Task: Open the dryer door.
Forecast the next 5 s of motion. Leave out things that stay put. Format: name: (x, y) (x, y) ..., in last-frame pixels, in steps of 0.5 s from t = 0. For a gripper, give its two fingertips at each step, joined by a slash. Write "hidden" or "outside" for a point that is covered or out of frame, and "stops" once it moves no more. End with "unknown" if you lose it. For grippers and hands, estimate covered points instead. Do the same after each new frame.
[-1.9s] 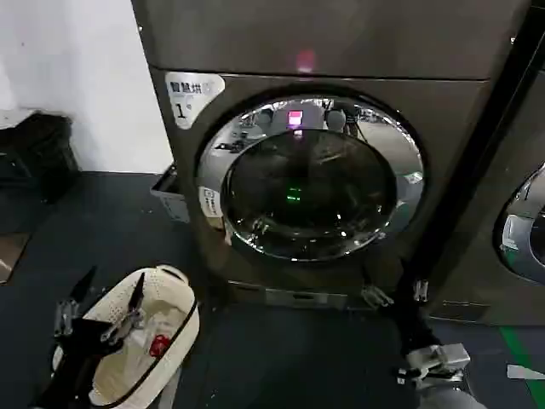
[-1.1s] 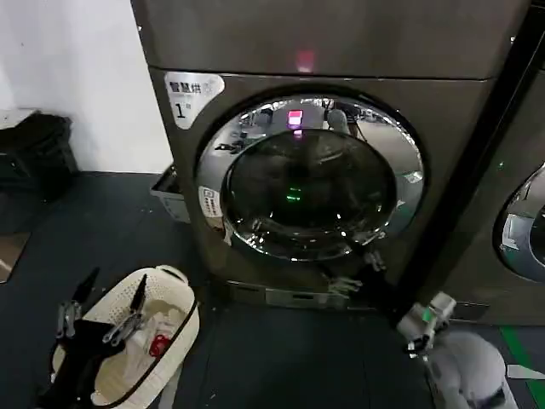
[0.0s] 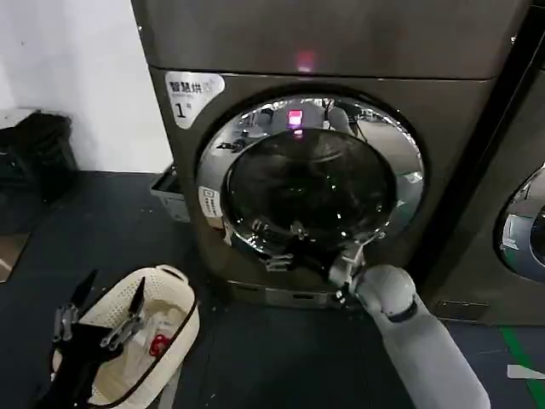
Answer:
round chrome and glass dryer door: (310, 180) (310, 180) (310, 180) (310, 180) (309, 183) (309, 196) (308, 208) (313, 221) (317, 227) (320, 235) (323, 239)
left gripper: (97, 270)/(144, 276) (98, 270)/(145, 277) (99, 272)/(146, 279) (97, 273)/(144, 279) (91, 273)/(138, 279) (90, 260)/(134, 267) (89, 247)/(131, 254) (97, 236)/(136, 243) (123, 222)/(157, 233) (169, 205)/(197, 223) (214, 215)/(234, 241)
right gripper: (242, 252)/(267, 222) (228, 241)/(252, 211) (210, 235)/(233, 205) (202, 230)/(226, 199) (198, 239)/(223, 205) (210, 276)/(224, 235) (223, 314)/(225, 265) (240, 351)/(235, 294) (254, 361)/(245, 305) (269, 377)/(258, 320) (304, 367)/(295, 314)

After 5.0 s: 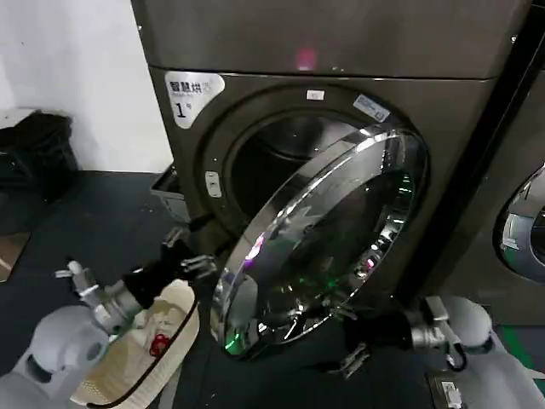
round chrome and glass dryer door: (323, 239) (329, 246) (341, 258) (369, 273) (416, 280) (459, 284) (484, 275) (505, 266) (511, 255) (513, 248) (513, 247)
left gripper: (214, 215)/(234, 241) (242, 232)/(262, 265) (269, 252)/(289, 291) (298, 268)/(322, 303) (341, 275)/(365, 314) (383, 279)/(409, 320) (424, 269)/(451, 308) (462, 260)/(490, 298) (477, 253)/(505, 291) (476, 242)/(504, 277) (472, 235)/(501, 269)
right gripper: (304, 367)/(295, 314) (352, 326)/(359, 283) (419, 290)/(442, 258) outside outside outside outside outside outside outside outside

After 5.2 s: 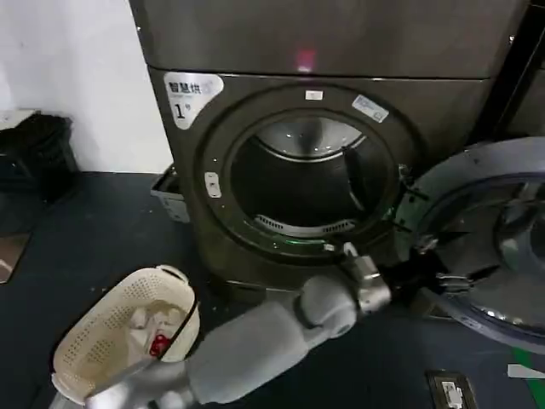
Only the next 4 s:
left gripper: (470, 233)/(500, 267) (407, 229)/(435, 263) (338, 251)/(362, 283) (266, 280)/(286, 316) (180, 314)/(194, 349) (119, 316)/(128, 350) (90, 320)/(97, 354) (83, 317)/(89, 350) (74, 317)/(80, 351)

